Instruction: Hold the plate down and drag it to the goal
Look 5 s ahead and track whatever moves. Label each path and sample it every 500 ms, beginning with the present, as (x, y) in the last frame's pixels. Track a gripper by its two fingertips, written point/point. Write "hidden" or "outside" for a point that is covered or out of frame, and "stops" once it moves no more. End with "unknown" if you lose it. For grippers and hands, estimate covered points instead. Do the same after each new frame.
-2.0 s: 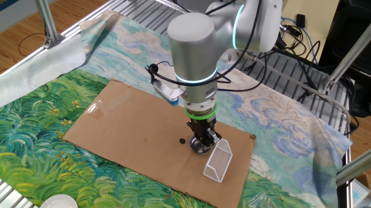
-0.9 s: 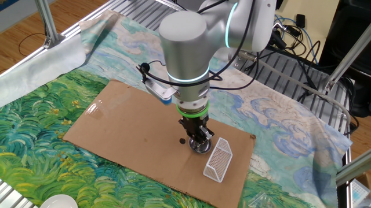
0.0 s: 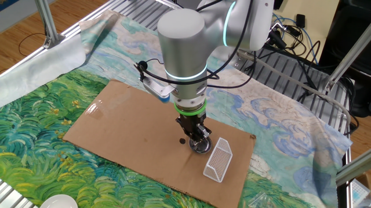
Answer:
small round metal plate: (201, 144) (200, 144) (199, 143) (200, 143) (202, 143) (203, 144) (203, 145) (202, 147) (200, 150) (199, 153) (198, 154)
gripper: (196, 142)/(196, 142) (196, 141)/(196, 141) (196, 142)/(196, 142) (196, 142)/(196, 142) (199, 144)/(199, 144) (201, 146)/(201, 146) (201, 149)/(201, 149) (200, 153)/(200, 153) (198, 157)/(198, 157) stops

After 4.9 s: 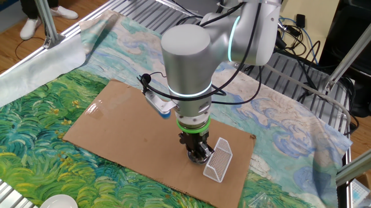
small round metal plate: (198, 154) (198, 154) (198, 154) (198, 154) (200, 155) (202, 156) (205, 157) (207, 158) (209, 159) stops
gripper: (198, 159)/(198, 159) (198, 155)/(198, 155) (195, 152)/(195, 152) (196, 152)/(196, 152) (197, 152)/(197, 152) (199, 153)/(199, 153) (202, 155)/(202, 155) (205, 156)/(205, 156) (207, 156)/(207, 156) stops

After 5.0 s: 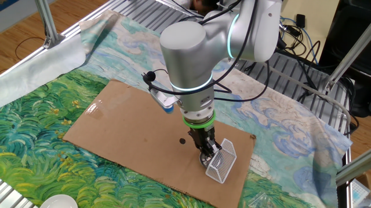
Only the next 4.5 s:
gripper: (209, 157)/(209, 157) (210, 158)/(210, 158) (210, 158)/(210, 158) (211, 158)/(211, 158) (211, 158)/(211, 158) (212, 158)/(212, 158) (212, 157)/(212, 157) (209, 156)/(209, 156) (201, 151)/(201, 151) (186, 148)/(186, 148)

